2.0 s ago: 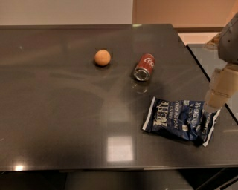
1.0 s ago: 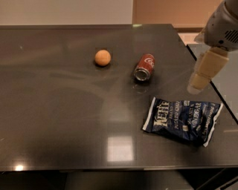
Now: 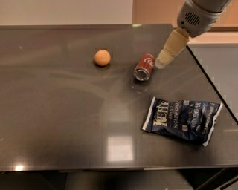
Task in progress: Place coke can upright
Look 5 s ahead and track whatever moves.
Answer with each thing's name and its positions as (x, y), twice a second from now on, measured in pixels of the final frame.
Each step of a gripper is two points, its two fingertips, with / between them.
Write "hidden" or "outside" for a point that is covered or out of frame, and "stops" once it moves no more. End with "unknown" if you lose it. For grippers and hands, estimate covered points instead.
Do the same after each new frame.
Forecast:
red coke can: (144, 67) (144, 67) (144, 67) (144, 67) (144, 67) (144, 67) (144, 67) (145, 67) (145, 68) (146, 67) (146, 61)
robot gripper: (159, 66)/(182, 37) (137, 64)/(178, 46) (129, 66)/(171, 53) (129, 66)/(171, 55) (129, 65)/(171, 57) (128, 65)/(170, 58) (125, 64)/(166, 58) (126, 65)/(163, 60) (134, 68)/(156, 65) (135, 65)/(155, 62) (133, 59)/(152, 55)

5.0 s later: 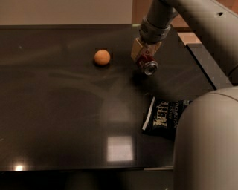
red coke can: (146, 61) (143, 57) (139, 54) (138, 50) (136, 49) (136, 50) (136, 52) (136, 53) (136, 54) stops
robot gripper: (133, 59)/(152, 55) (131, 54)/(146, 49) (128, 53)/(141, 46) (127, 50)/(138, 40) (126, 50)/(137, 38) (126, 51)/(137, 39) (128, 52)/(140, 39) (128, 54)/(140, 41) (128, 55)/(140, 42) (128, 56)/(140, 43) (128, 56)/(139, 45)

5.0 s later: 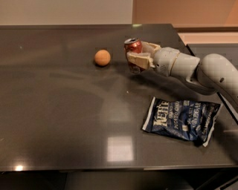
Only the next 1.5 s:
red coke can: (135, 56) (134, 57) (132, 59) (132, 60)
robot gripper: (128, 56)/(139, 45) (127, 58)/(138, 46) (125, 59)/(137, 48) (125, 60)/(136, 49)

